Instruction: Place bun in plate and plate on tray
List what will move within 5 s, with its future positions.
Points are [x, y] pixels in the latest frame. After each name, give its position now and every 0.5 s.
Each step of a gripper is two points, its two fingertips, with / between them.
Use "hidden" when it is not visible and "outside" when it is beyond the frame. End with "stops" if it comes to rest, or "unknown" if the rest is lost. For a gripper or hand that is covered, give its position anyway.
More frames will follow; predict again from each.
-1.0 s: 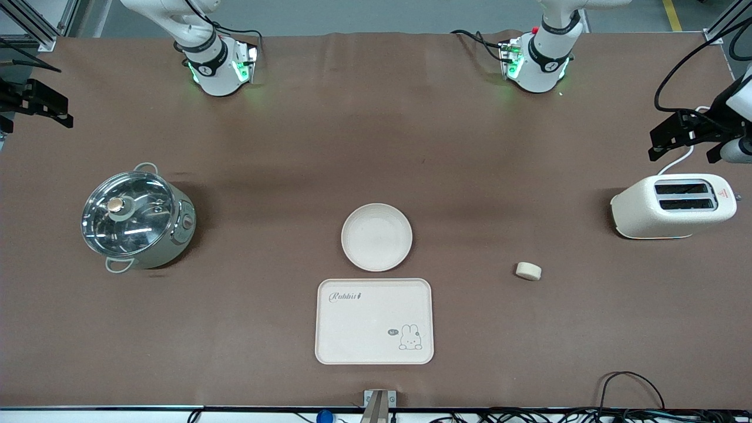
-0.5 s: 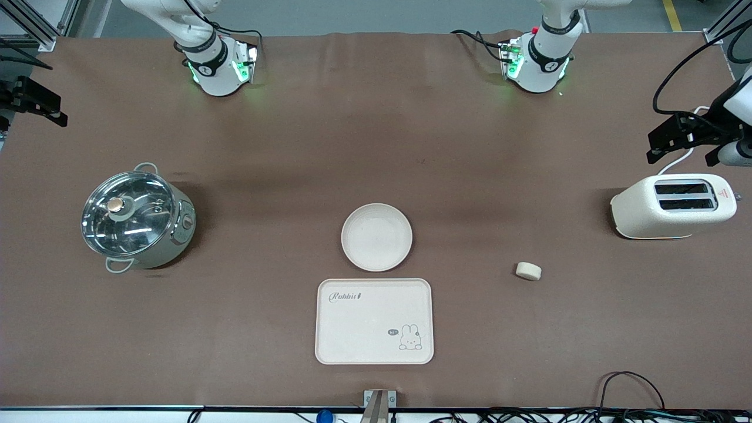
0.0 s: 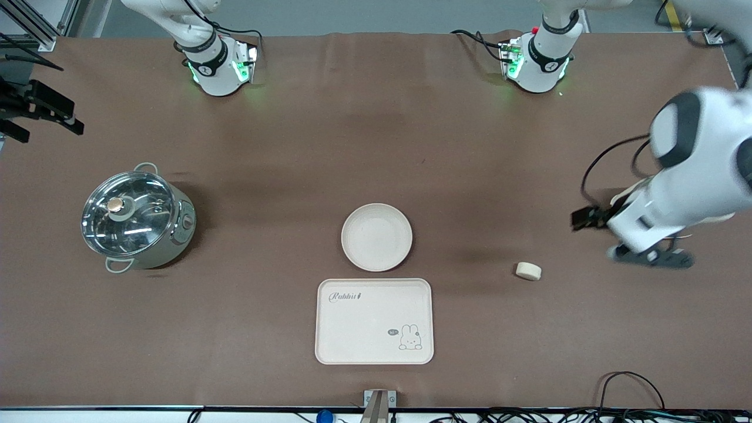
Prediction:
small pale bun: [529, 271] [529, 271] [529, 271] [527, 272] [490, 263] [424, 241] [397, 235] stops
robot's left gripper: [578, 226]/[620, 230] [527, 271]/[561, 276] [518, 270]/[549, 274] [522, 271]/[535, 273] [489, 264]/[493, 264] [409, 232]/[412, 231] [397, 235]/[415, 232] [393, 238]/[424, 233] [479, 251]/[517, 253] [564, 241]/[608, 245] [607, 192]/[658, 197]
robot's right gripper: [31, 138]/[82, 131] [114, 198]/[156, 195] [188, 237]/[225, 237] [226, 244]/[261, 243] [280, 237]/[313, 238] [284, 235]/[314, 237] [294, 230]/[325, 232] [319, 229]/[346, 230] [335, 233]/[353, 234] [341, 237]/[354, 238] [346, 239]/[348, 239]

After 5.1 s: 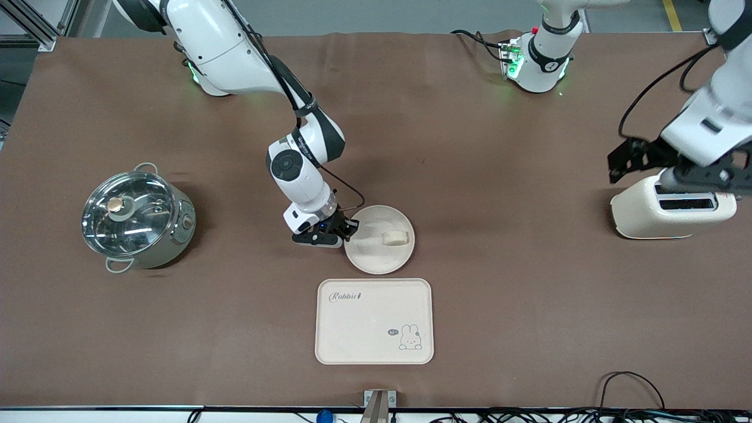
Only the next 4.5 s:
small pale bun: [396, 237] [394, 250] [390, 277] [387, 313] [387, 324] stops
round cream plate: [380, 240] [377, 250] [372, 276] [370, 312] [369, 323] stops
robot's left gripper: [612, 182]/[664, 186] [638, 163]/[691, 167] [647, 164]/[702, 169] [650, 167]/[704, 171] [650, 167]/[704, 171] [641, 166]/[694, 171] stops
robot's right gripper: [346, 239]/[347, 239] [341, 248]/[342, 248] [330, 272]/[331, 273] [331, 312]/[332, 313] [334, 316]/[335, 316] [326, 315]/[339, 318] [295, 292]/[324, 302] [217, 259]/[251, 273] [130, 198]/[168, 207] [57, 154]/[104, 157]

